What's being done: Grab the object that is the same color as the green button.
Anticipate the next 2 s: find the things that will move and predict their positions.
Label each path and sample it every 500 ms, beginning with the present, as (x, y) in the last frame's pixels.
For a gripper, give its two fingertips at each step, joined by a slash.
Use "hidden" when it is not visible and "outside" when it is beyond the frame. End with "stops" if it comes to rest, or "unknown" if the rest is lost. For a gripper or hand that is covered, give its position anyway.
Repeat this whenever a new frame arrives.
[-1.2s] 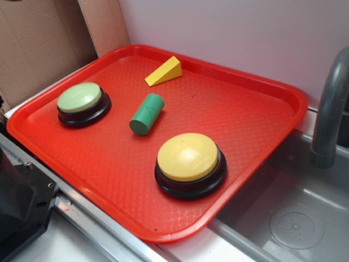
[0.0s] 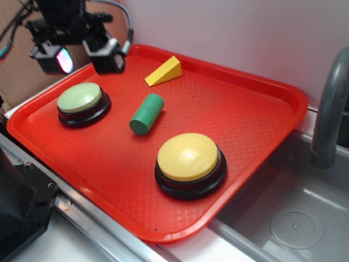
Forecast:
green cylinder: (147, 114) (147, 114) (148, 114) (148, 107) (140, 87)
robot's right gripper: (69, 74)/(110, 74) (114, 103)/(152, 101) (136, 123)/(173, 125) (145, 123)/(173, 124) (129, 71)/(156, 77)

